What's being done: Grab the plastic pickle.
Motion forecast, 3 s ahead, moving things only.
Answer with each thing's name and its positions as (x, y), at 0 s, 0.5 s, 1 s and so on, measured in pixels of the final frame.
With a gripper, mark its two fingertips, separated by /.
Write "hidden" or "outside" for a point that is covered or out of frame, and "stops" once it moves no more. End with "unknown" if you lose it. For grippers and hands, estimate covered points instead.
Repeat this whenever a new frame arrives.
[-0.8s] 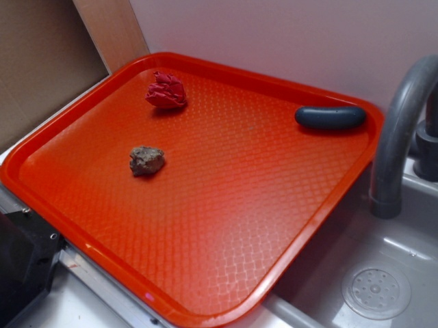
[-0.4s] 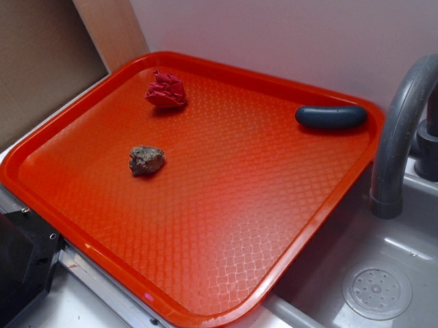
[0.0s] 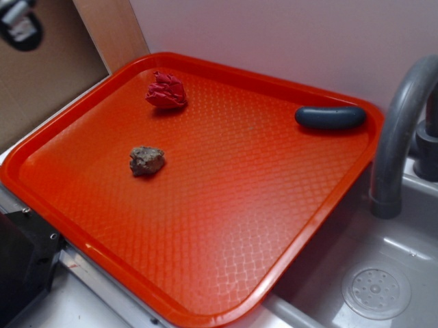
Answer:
dark green plastic pickle: (331, 118) (331, 118) (331, 118) (331, 118) (334, 122) (304, 114) (230, 63)
robot's right gripper: (8, 19)/(36, 34) (150, 29)/(172, 55) (253, 51)/(270, 83) (297, 92)/(310, 126) (317, 107)/(324, 136) (314, 107)/(321, 128) (212, 54)/(229, 70)

